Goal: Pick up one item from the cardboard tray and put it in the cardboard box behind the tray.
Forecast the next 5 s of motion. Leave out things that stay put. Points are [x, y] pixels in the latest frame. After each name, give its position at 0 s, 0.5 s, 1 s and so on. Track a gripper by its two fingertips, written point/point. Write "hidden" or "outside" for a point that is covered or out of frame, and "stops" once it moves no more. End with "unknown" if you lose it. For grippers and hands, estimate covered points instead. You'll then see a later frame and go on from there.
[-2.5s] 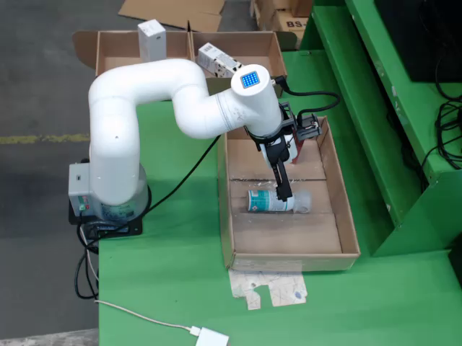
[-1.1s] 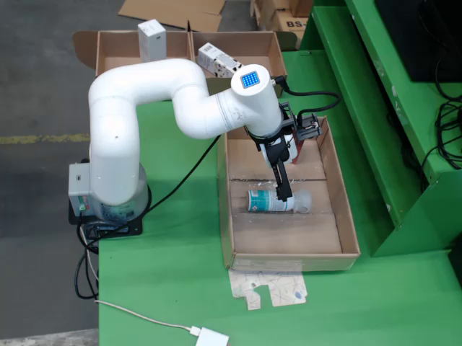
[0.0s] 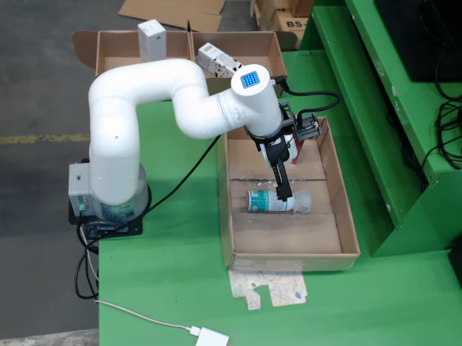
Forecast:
black two-finger gripper: [284, 200]/[279, 152] [289, 195]/[284, 147] [302, 180]/[295, 134] [307, 178]/[300, 132] [309, 184]/[303, 138] [308, 192]/[302, 146] [303, 200]/[298, 153] [299, 207]/[294, 161] [292, 217]/[288, 170] [291, 221]/[286, 174] [291, 222]/[286, 176]

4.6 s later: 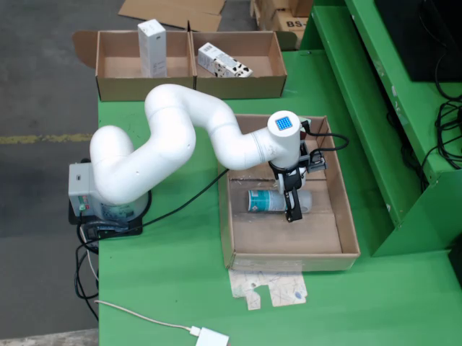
teal and white spray can: [279, 201] [279, 201] [279, 201] [279, 201] [279, 201] [279, 200] [279, 199] [277, 191] stops
black two-finger gripper: [291, 221]/[286, 174] [292, 223]/[287, 177] [294, 226]/[289, 180] [306, 213]/[299, 169] [306, 215]/[299, 171] [305, 213]/[299, 173] [303, 212]/[299, 176] [302, 202]/[298, 182] [302, 202]/[299, 183] [302, 203]/[299, 183] [305, 198]/[300, 178]

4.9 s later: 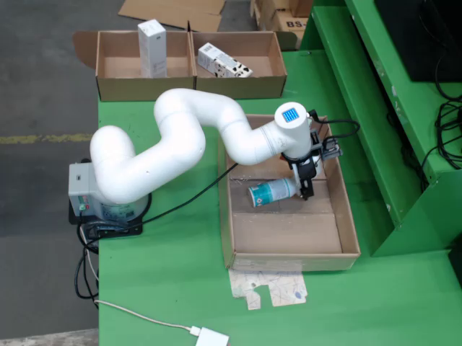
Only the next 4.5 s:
teal and white spray can: [280, 190] [278, 185] [279, 181] [292, 164] [295, 157] [300, 143] [303, 127] [303, 106] [292, 96] [280, 86]
black two-finger gripper: [305, 199]/[300, 180] [304, 192]/[298, 173] [302, 186]/[295, 167] [313, 167]/[305, 149] [315, 161]/[308, 142] [320, 145]/[312, 127] [323, 128]/[315, 110] [323, 105]/[315, 88] [311, 92]/[304, 76] [300, 78]/[293, 64]

